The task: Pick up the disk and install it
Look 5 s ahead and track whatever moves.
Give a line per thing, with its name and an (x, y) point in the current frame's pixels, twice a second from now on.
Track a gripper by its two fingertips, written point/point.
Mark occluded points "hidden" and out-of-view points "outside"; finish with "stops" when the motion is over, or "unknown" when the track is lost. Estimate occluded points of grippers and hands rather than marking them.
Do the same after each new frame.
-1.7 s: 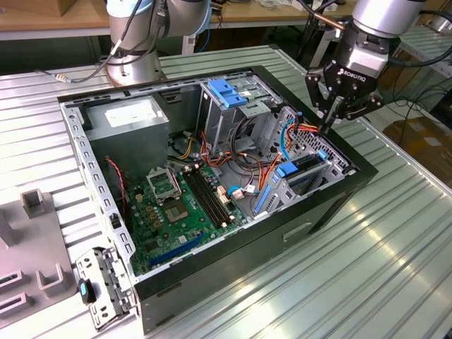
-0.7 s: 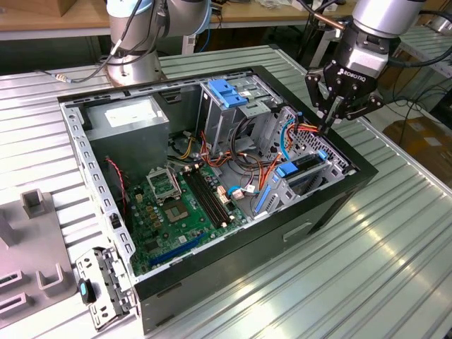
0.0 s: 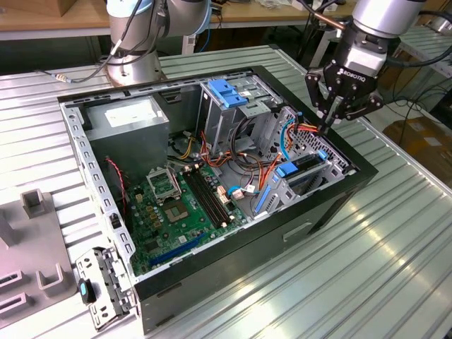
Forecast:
SATA power connector with coloured wires: (321, 131) (319, 132) (317, 133) (315, 134) (314, 135) (313, 136) (312, 137) (310, 138) (309, 139) (308, 140) (308, 143)
gripper: (321, 127)/(325, 128) (320, 127)/(323, 129) (317, 128)/(320, 130) (316, 129)/(320, 131) (315, 130)/(319, 132) (315, 131)/(318, 133) (314, 131)/(317, 133) (313, 132)/(316, 134) (311, 133)/(314, 135) stops

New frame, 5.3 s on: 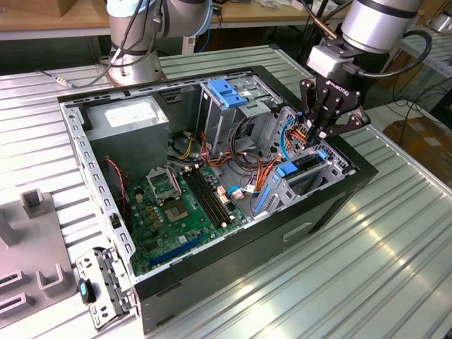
SATA power connector with coloured wires: (309, 145) (309, 147) (309, 149) (309, 151) (309, 152) stops
gripper: (312, 139)/(314, 141) (309, 142)/(312, 145) (310, 145)/(313, 147) (311, 146)/(314, 149) stops

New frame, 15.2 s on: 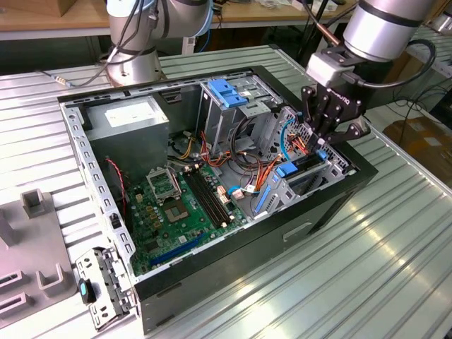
gripper: (313, 147)/(313, 147) (316, 140)/(316, 141) (319, 136)/(319, 136) (319, 134)/(319, 134) (317, 135)/(318, 135) (319, 131)/(320, 131) (321, 127)/(321, 127) (316, 126)/(317, 126) (308, 117)/(308, 117) (302, 112)/(302, 112) (299, 110)/(302, 112)

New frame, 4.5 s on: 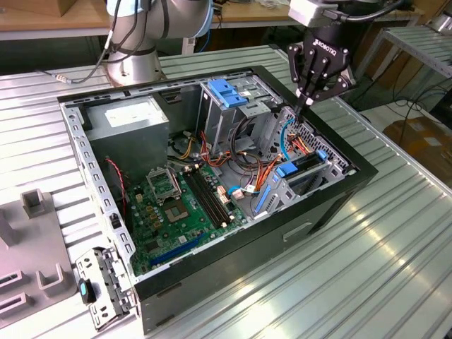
gripper: (302, 112)/(302, 112) (299, 110)/(302, 112) (296, 107)/(306, 115) (297, 110)/(308, 117) (295, 110)/(306, 117) (293, 112)/(303, 119) (297, 118)/(297, 118) (296, 120)/(298, 121) (294, 120)/(300, 124) (296, 123)/(298, 125) (295, 125)/(298, 127)

